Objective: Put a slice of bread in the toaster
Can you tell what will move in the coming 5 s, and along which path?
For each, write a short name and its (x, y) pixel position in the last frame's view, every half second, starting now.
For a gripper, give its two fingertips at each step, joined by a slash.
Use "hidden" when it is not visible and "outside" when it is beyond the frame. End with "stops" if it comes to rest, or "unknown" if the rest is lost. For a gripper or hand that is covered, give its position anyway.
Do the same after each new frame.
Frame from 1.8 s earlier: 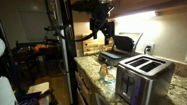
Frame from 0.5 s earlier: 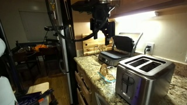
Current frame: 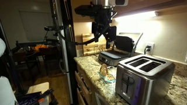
gripper: (107, 48)/(97, 42) (109, 51)/(98, 45) (108, 52)/(98, 46) (107, 53)/(97, 48) (106, 55)/(96, 51) (106, 57)/(96, 53) (108, 59)/(98, 56) (108, 61)/(98, 57) (108, 62)/(98, 58) (109, 64)/(99, 60) (109, 65)/(100, 61)

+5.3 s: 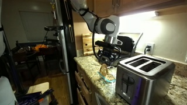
slice of bread: (104, 71) (104, 71) (104, 71) (104, 71) (104, 71) (104, 71) (106, 71) (108, 70) (110, 67) (112, 64) (113, 62)
gripper: (109, 66)/(100, 62) (109, 67)/(100, 63) (109, 68)/(100, 64) (109, 68)/(101, 64) (108, 69)/(101, 65) (106, 69)/(103, 68) (108, 68)/(107, 68) (111, 67)/(109, 67) (113, 65)/(111, 64) (115, 61)/(113, 61) (115, 59)/(114, 58)

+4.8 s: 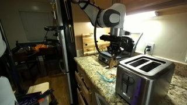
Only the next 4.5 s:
slice of bread: (113, 62) (115, 60) (119, 58) (124, 56) (128, 54) (130, 50) (134, 48) (137, 49) (137, 51) (138, 64)
gripper: (115, 60)/(113, 59) (117, 57)/(115, 57) (121, 54)/(120, 54) (127, 53)/(125, 52) (130, 52)/(128, 51) (132, 46)/(130, 46) (136, 45)/(134, 44) (141, 45)/(138, 45) (141, 48)/(139, 47) (144, 48)/(136, 47)

